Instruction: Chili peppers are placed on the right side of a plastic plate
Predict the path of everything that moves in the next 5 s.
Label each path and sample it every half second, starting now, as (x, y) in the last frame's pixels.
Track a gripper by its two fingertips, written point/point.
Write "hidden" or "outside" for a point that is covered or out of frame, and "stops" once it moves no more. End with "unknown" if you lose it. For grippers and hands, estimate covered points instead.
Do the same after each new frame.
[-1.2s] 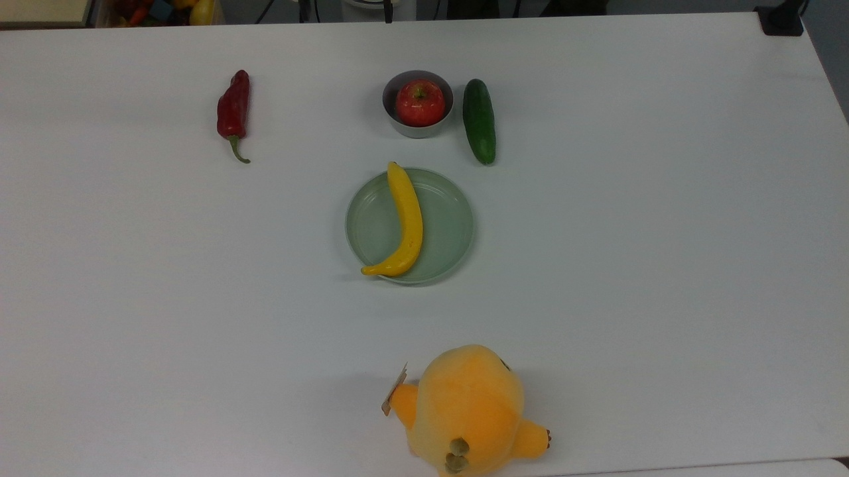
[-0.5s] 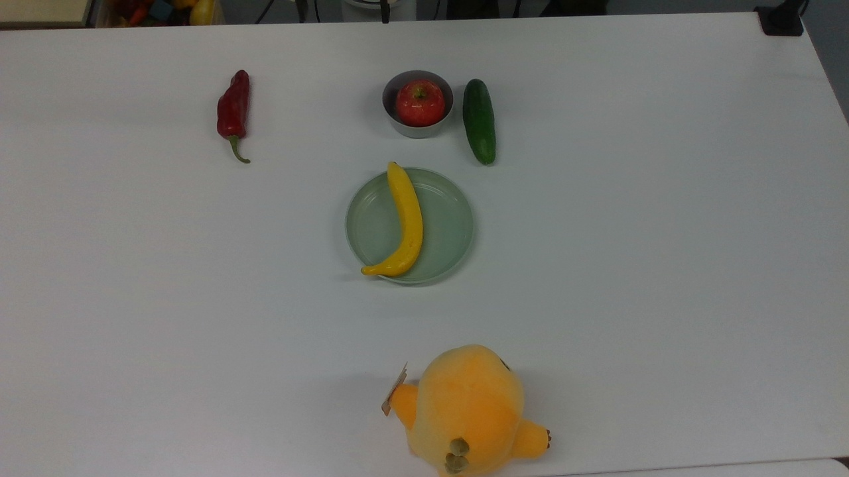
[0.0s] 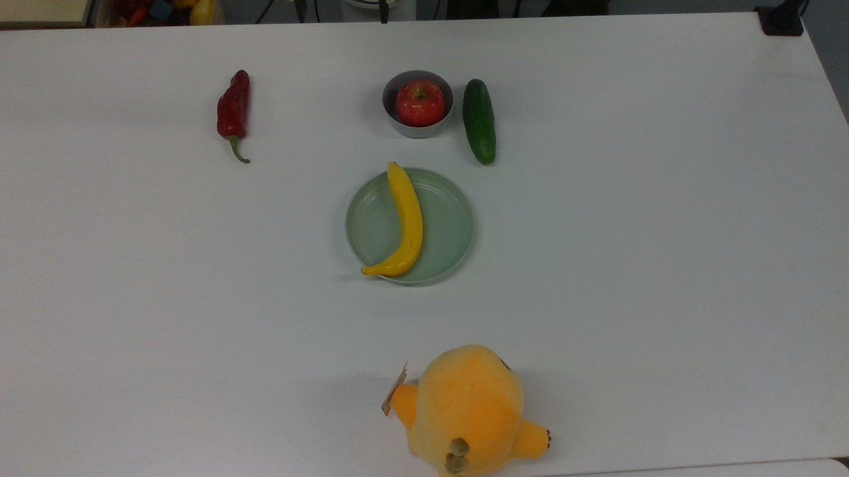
red chili pepper: (233, 113) (233, 113) (233, 113) (233, 113) (233, 113) (233, 113) (233, 113) (233, 113) (227, 114) (217, 116) (208, 129)
gripper: (305, 16)/(380, 18) (305, 16)/(379, 18) (305, 19)/(379, 20) (257, 19)/(332, 15) (204, 26)/(275, 23) (199, 74)/(262, 70) (201, 101)/(257, 100) (202, 111)/(253, 111) (215, 111)/(238, 111) (203, 116)/(227, 116) (201, 134)/(228, 134)

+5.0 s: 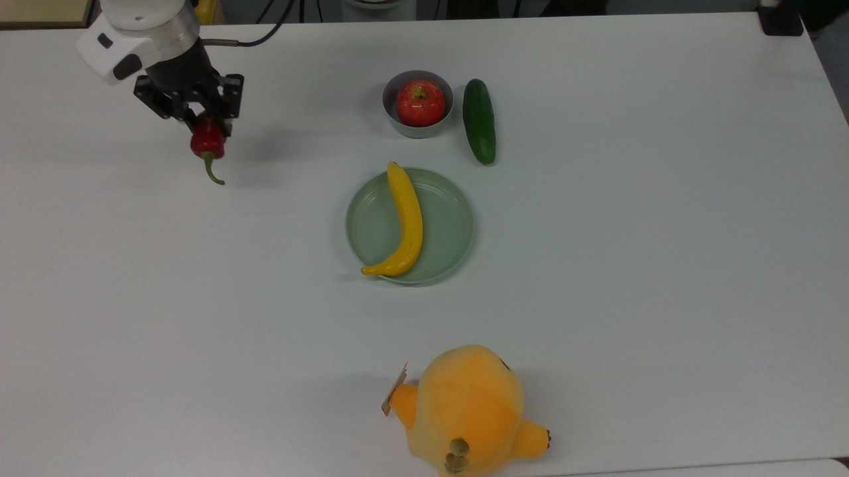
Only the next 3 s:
red chili pepper: (208, 129) (274, 187) (309, 226) (311, 241) stops
gripper: (201, 134)/(228, 134) (265, 194)/(291, 192) (297, 230)/(322, 226) (284, 235)/(333, 229) (265, 222)/(328, 215) (230, 60)/(303, 61) outside

